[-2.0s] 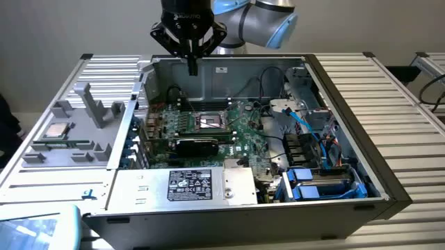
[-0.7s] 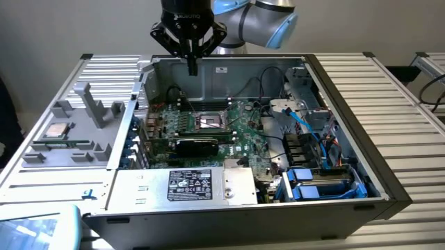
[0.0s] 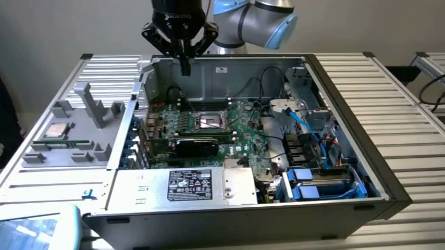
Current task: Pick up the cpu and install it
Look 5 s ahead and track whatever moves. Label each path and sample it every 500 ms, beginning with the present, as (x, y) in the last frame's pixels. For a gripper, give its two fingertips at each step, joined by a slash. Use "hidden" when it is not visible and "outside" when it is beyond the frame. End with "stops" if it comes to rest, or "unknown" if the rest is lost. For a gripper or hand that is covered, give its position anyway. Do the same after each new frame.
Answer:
gripper: (186, 73)/(185, 73) (178, 73)/(177, 73) (168, 73)/(167, 73) (158, 74)/(157, 74) (147, 74)/(146, 74) (136, 74)/(136, 74) (126, 75)/(125, 75) (116, 75)/(115, 75) (106, 76)/(105, 76) (97, 77)/(96, 77) (87, 78)/(87, 78)

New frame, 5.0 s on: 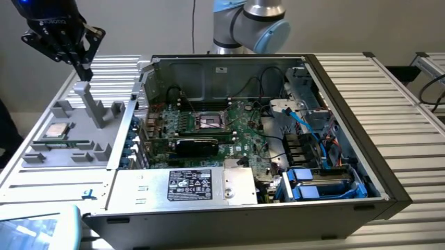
gripper: (87, 78)/(87, 78) (82, 78)/(81, 78) (79, 76)/(78, 76) (70, 75)/(70, 75) (60, 75)/(60, 75) (50, 76)/(49, 76) (42, 76)/(41, 76) (37, 75)/(36, 75) (32, 73)/(31, 73) (26, 73)/(25, 73) (22, 73)/(21, 73)

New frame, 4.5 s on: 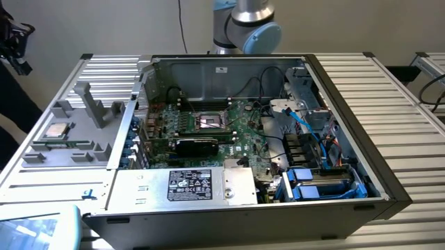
gripper: (26, 73)/(25, 73) (22, 73)/(21, 73) (22, 72)/(21, 72) (21, 72)/(21, 72) (21, 73)/(20, 73) (22, 73)/(21, 73) (25, 74)/(17, 74) (30, 74)/(11, 74) (30, 76)/(10, 76) (32, 79)/(12, 79) (33, 82)/(13, 82)

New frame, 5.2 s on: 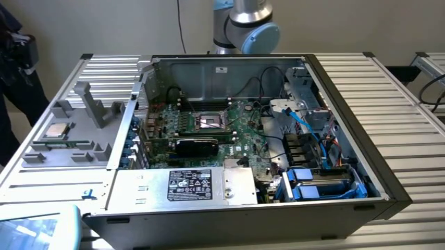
gripper: (33, 83)/(14, 83) (33, 86)/(14, 86) (35, 89)/(16, 89) (37, 92)/(19, 92) (40, 95)/(21, 95) (42, 98)/(24, 99) (44, 101)/(26, 102) (46, 104)/(28, 104) (49, 107)/(28, 107) (50, 109)/(29, 110) (51, 112)/(30, 112)

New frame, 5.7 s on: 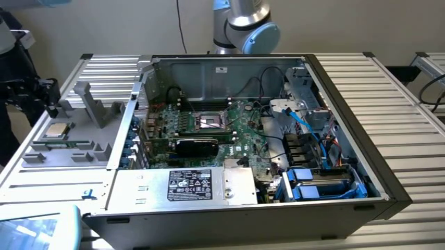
gripper: (55, 116)/(34, 116) (55, 118)/(35, 118) (55, 119)/(34, 119) (57, 120)/(36, 120) (59, 123)/(39, 123) (61, 125)/(41, 125) (62, 127)/(43, 127) (64, 128)/(44, 128) (65, 128)/(43, 128) stops

